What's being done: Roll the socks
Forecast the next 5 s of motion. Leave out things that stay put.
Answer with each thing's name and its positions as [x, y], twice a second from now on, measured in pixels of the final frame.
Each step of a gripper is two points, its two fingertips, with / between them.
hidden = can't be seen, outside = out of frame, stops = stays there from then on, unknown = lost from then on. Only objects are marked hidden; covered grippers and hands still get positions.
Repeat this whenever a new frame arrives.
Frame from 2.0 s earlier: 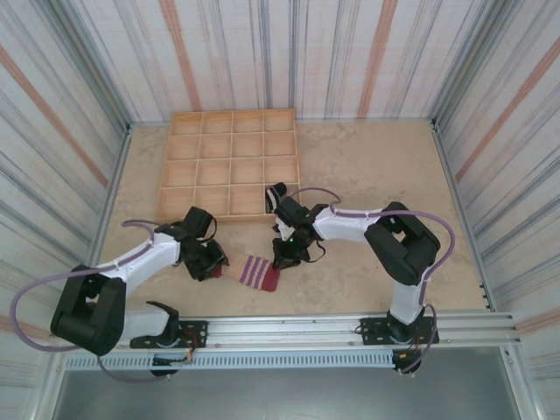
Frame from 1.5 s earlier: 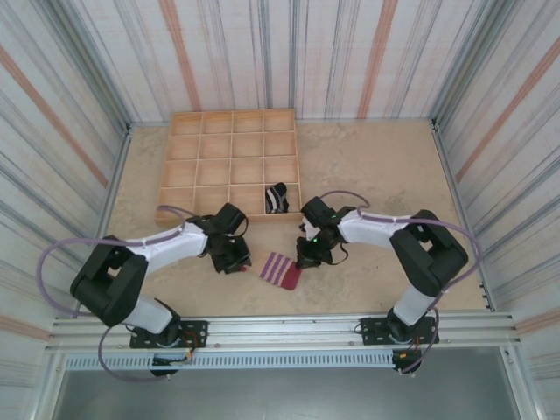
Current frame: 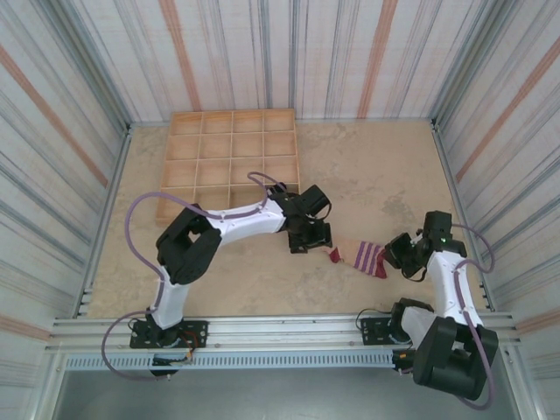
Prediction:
tan sock with purple stripes: [348, 252] [347, 249] [352, 245] [345, 241] [336, 244] [330, 236] [317, 223] [313, 226] [311, 234] stops
robot's left gripper: [308, 251]/[331, 245] [299, 243]/[321, 237] [317, 230]/[337, 224] [313, 216]/[334, 210] [296, 221]/[317, 215] [278, 243]/[298, 236] [266, 246]/[286, 238] [265, 249]/[284, 242] [270, 263]/[287, 255] [272, 270]/[285, 264] [280, 268]/[288, 265]
robot's right gripper: [384, 255]/[384, 255] [388, 253]/[388, 253] [386, 254]/[386, 254] [367, 266]/[368, 266] [346, 272]/[347, 273] [326, 264]/[326, 264] [294, 240]/[294, 241] [293, 249]/[299, 255] [305, 251]/[323, 262] [315, 241]/[336, 250] [319, 235]/[342, 241]

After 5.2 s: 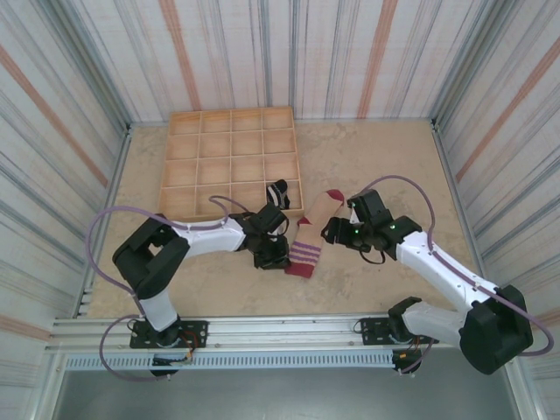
tan sock with purple stripes: [313, 233] [311, 232] [305, 233] [304, 233] [303, 233] [304, 233] [309, 232] [315, 232] [322, 232] [328, 231] [333, 230]
robot's left gripper: [285, 267]/[290, 265] [281, 261]/[281, 261] [267, 258]/[267, 258] [243, 259]/[266, 253] [230, 254]/[250, 242] [232, 255]/[251, 243] [242, 255]/[258, 244] [258, 252]/[272, 245] [266, 257]/[278, 252] [272, 256]/[283, 251] [280, 258]/[293, 253]
robot's right gripper: [322, 234]/[345, 240] [305, 256]/[326, 249] [290, 275]/[306, 259] [275, 279]/[284, 262] [271, 278]/[277, 263] [271, 268]/[274, 263] [276, 260]/[277, 259] [284, 262]/[285, 262] [295, 258]/[296, 258] [300, 256]/[301, 256] [308, 259]/[308, 260]

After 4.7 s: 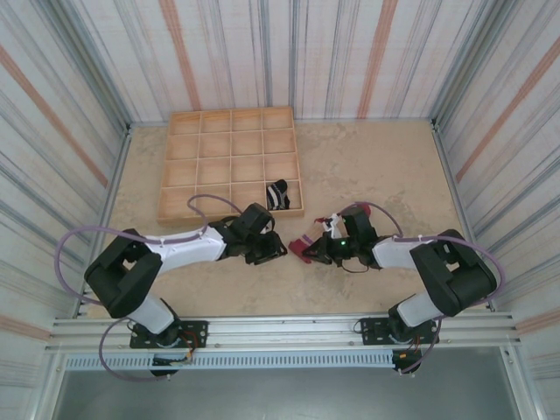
tan sock with purple stripes: [330, 230] [334, 229] [336, 229] [337, 228] [335, 229] [324, 232] [316, 234] stops
robot's left gripper: [274, 257]/[286, 252] [285, 258]/[298, 254] [295, 254]/[304, 251] [302, 250]/[305, 249] [297, 249]/[299, 248] [282, 252]/[284, 251] [278, 256]/[280, 255] [277, 256]/[279, 255] [276, 255]/[278, 255] [261, 251]/[281, 242] [263, 246]/[281, 237]
robot's right gripper: [303, 253]/[303, 254] [310, 258]/[310, 259] [311, 257]/[311, 257] [311, 256]/[311, 257] [310, 248]/[317, 253] [296, 262]/[309, 256] [285, 272]/[295, 259] [283, 269]/[290, 257] [285, 262]/[286, 261] [285, 259]/[286, 257] [291, 259]/[293, 259]

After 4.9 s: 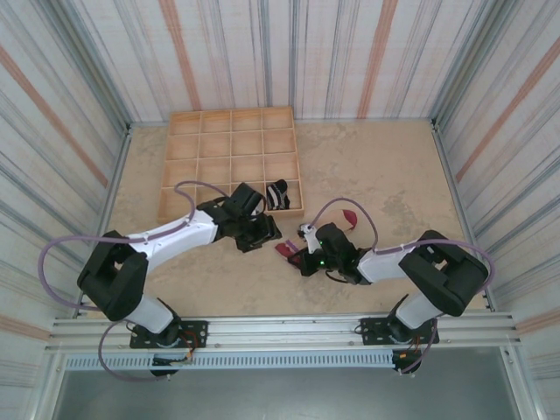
tan sock with purple stripes: [317, 234] [323, 233] [329, 232] [333, 232] [336, 231] [332, 232] [327, 233] [323, 237] stops
robot's left gripper: [262, 245]/[281, 236] [267, 250]/[284, 243] [277, 255]/[290, 250] [292, 253]/[303, 249] [300, 248]/[307, 245] [304, 243]/[305, 243] [290, 246]/[292, 246] [284, 251]/[285, 250] stops
robot's right gripper: [289, 259]/[291, 259] [300, 258]/[301, 258] [307, 258]/[308, 258] [309, 255]/[309, 256] [310, 251]/[311, 252] [309, 248]/[312, 253] [311, 241]/[321, 246] [297, 272]/[310, 261] [287, 271]/[297, 257] [284, 266]/[295, 253] [290, 261]/[293, 259]

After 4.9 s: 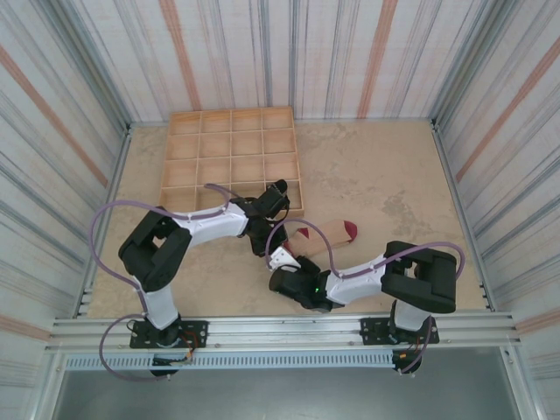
tan sock with purple stripes: [319, 238] [319, 238] [318, 237] [323, 238] [327, 237] [330, 236] [331, 235] [332, 235] [331, 234] [322, 239] [318, 240]
robot's left gripper: [281, 252]/[283, 252] [262, 258]/[285, 246] [258, 244]/[283, 230] [260, 248]/[284, 236] [266, 248]/[287, 238] [283, 246]/[298, 240] [293, 247]/[302, 242] [299, 244]/[302, 242] [298, 245]/[299, 244] [290, 248]/[291, 247] [285, 250]/[287, 249]
robot's right gripper: [291, 261]/[293, 259] [290, 260]/[293, 258] [294, 258]/[297, 257] [301, 256]/[302, 256] [305, 255]/[306, 256] [309, 253]/[310, 255] [309, 253]/[310, 254] [309, 251]/[311, 253] [315, 246]/[322, 253] [306, 256]/[321, 253] [293, 270]/[306, 257]

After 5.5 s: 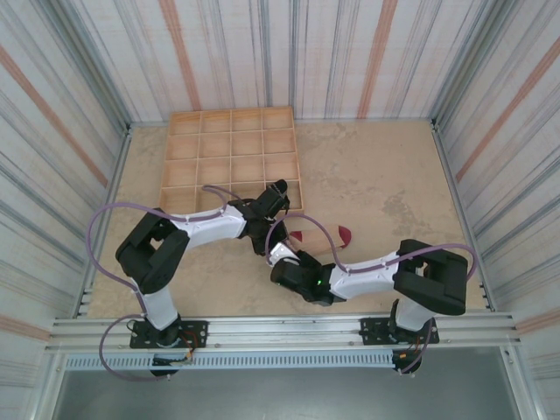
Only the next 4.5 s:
tan sock with purple stripes: [317, 241] [316, 241] [318, 241] [322, 241] [327, 241] [331, 241] [334, 241] [335, 241] [334, 240] [327, 239]
robot's left gripper: [283, 250]/[285, 249] [273, 254]/[289, 246] [264, 249]/[290, 236] [261, 243]/[286, 232] [266, 245]/[290, 235] [277, 245]/[299, 237] [294, 244]/[309, 240] [304, 242]/[314, 239] [309, 238]/[313, 237] [297, 240]/[300, 239]
robot's right gripper: [288, 264]/[297, 253] [291, 259]/[291, 258] [298, 255]/[299, 254] [304, 253]/[305, 253] [314, 251]/[315, 251] [319, 252]/[319, 252] [319, 251]/[319, 252] [318, 250]/[319, 250] [319, 248]/[320, 249] [322, 245]/[333, 253]

